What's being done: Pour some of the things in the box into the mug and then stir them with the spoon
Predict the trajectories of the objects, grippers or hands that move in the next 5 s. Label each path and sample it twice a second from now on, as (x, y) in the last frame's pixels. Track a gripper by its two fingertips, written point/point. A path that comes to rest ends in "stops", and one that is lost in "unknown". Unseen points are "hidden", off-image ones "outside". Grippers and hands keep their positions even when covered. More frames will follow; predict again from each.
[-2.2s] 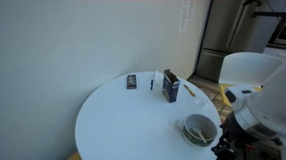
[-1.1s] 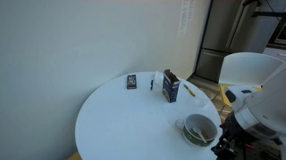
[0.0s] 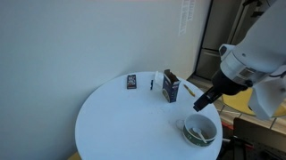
gripper: (210, 98)/(196, 110) (201, 79)/(185, 83) (193, 72)/(176, 73) (191, 67)/(175, 65) (187, 60)/(171, 57) (178, 67)/(165, 64) (179, 75)/(166, 74) (178, 82)/(165, 81) (177, 85)/(164, 84) (176, 89)/(163, 88) (173, 87)/(160, 86)

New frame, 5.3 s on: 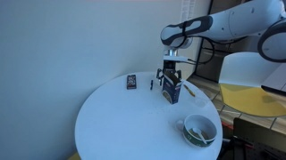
open blue pasta box: (172, 88) (172, 88) (173, 88) (173, 87) (175, 79) (177, 66) (184, 71) (192, 80) (197, 90) (192, 90) (190, 91)
gripper: (175, 87)/(161, 86) (176, 91)/(163, 92) (173, 91)/(167, 92) (172, 90)/(167, 91) (171, 83)/(166, 84) (172, 69)/(167, 71) (173, 67)/(167, 68) (185, 78)/(179, 80) (190, 89)/(185, 91) (183, 87)/(178, 89) (180, 87)/(175, 89)

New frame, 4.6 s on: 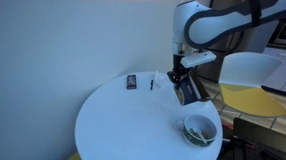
open blue pasta box: (191, 90) (190, 92) (192, 95) (192, 98) (191, 99) (188, 98) stops

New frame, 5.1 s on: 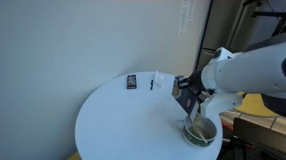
open blue pasta box: (187, 98) (188, 99) (189, 101) (188, 100) (186, 97) (183, 92) (179, 87) (173, 83) (168, 80) (166, 81) (165, 84)
gripper: (183, 83)/(177, 85) (185, 84)/(178, 86) (186, 87)/(180, 88) (184, 87)/(178, 87) (183, 87)/(176, 87) (179, 86)/(172, 87) (175, 86)/(169, 87) (172, 84)/(166, 84) (170, 83)/(164, 81) (170, 83)/(165, 81) (170, 89)/(165, 86)

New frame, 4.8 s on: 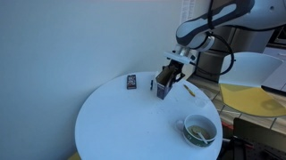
gripper: (170, 87)/(165, 84) (169, 90)/(164, 88) (170, 91)/(163, 87) (174, 90)/(162, 84) (180, 79)/(167, 73) (183, 65)/(168, 61) (198, 74)/(178, 74) (207, 97)/(190, 102) (214, 104)/(199, 111) (217, 108)/(200, 115) (222, 124)/(204, 130)

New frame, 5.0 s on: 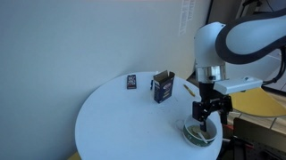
white plastic spoon: (201, 136) (201, 136) (201, 136) (201, 136) (200, 135) (200, 135) (200, 131) (200, 125) (199, 121) (199, 118) (197, 121)
gripper: (222, 124)/(204, 130) (215, 135)/(195, 137) (215, 136)/(194, 137) (219, 139)/(197, 140) (216, 142)/(196, 143) (208, 146)/(201, 146) (202, 142)/(201, 142) (206, 131)/(205, 131) (210, 119)/(209, 119) (207, 121)/(206, 121) (204, 128)/(204, 128)

